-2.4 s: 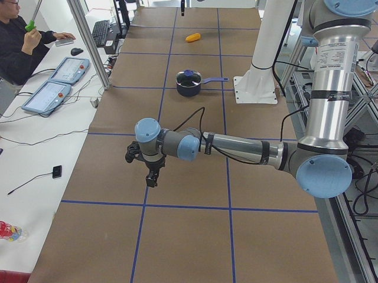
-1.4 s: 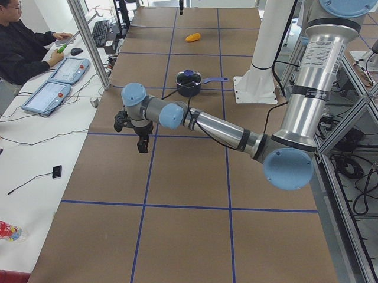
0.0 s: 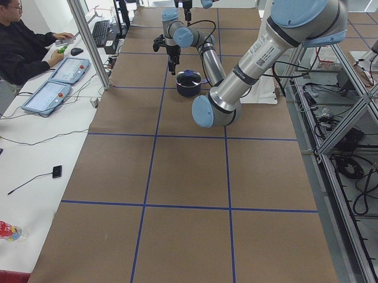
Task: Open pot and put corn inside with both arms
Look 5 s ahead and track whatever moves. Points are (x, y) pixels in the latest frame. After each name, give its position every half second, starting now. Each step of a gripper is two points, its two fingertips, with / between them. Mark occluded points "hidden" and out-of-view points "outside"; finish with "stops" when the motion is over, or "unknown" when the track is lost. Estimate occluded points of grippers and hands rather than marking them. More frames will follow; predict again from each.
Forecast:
robot's left gripper: (173, 75)/(177, 65) (179, 72)/(183, 63) (180, 72)/(184, 63) (180, 74)/(184, 65) (181, 75)/(185, 66) (181, 75)/(185, 66) (181, 75)/(185, 66) (182, 74)/(186, 65) (186, 72)/(191, 64) (184, 74)/(189, 66) (184, 76)/(188, 68)
robot's right gripper: (189, 25)/(187, 21) (194, 33)/(190, 28) (195, 35)/(191, 31) (197, 38)/(193, 34) (197, 39)/(194, 36) (197, 39)/(194, 37) (197, 39)/(194, 37) (195, 39)/(192, 37) (192, 39)/(189, 37) (190, 39)/(188, 37) (189, 40)/(186, 38)

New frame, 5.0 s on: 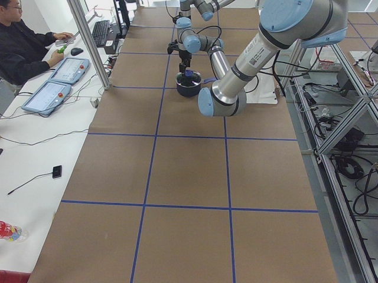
glass lid with blue knob: (188, 77) (188, 77) (188, 77) (188, 77) (188, 77) (187, 76) (186, 75) (183, 76) (177, 82) (172, 92) (169, 108)
robot's left gripper: (184, 76)/(188, 68) (185, 79)/(189, 71) (187, 79)/(191, 71) (188, 79)/(191, 72) (189, 79)/(192, 73) (190, 78)/(192, 73) (188, 76)/(191, 70) (184, 75)/(186, 68) (177, 80)/(180, 74) (170, 91)/(175, 84) (164, 109)/(169, 102)
robot's right gripper: (189, 40)/(186, 38) (189, 40)/(186, 38) (189, 40)/(186, 38) (189, 40)/(186, 38) (189, 40)/(186, 38) (189, 40)/(186, 38) (188, 40)/(186, 38) (185, 41)/(183, 39) (186, 48)/(183, 47) (193, 62)/(190, 60) (195, 69)/(192, 67)

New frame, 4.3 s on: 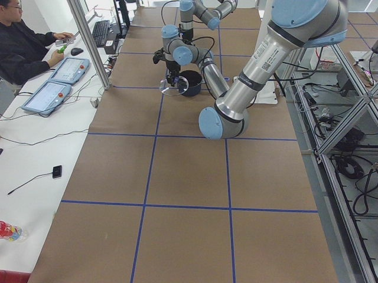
glass lid with blue knob: (174, 85) (170, 101) (167, 117) (167, 133) (172, 144) (176, 149) stops
robot's left gripper: (173, 86)/(177, 79) (166, 101)/(171, 94) (163, 117)/(168, 110) (165, 134)/(171, 127) (171, 147)/(177, 139) (175, 150)/(180, 142) (174, 150)/(180, 141) (174, 150)/(179, 141) (172, 151)/(179, 140) (166, 150)/(175, 137) (153, 156)/(162, 141)
robot's right gripper: (190, 57)/(187, 55) (195, 66)/(192, 64) (196, 71)/(193, 69) (197, 70)/(190, 65) (188, 64)/(181, 59) (186, 62)/(179, 58) (186, 63)/(179, 58) (186, 63)/(179, 58) (185, 62)/(178, 58) (181, 57)/(175, 52) (176, 47)/(172, 42)

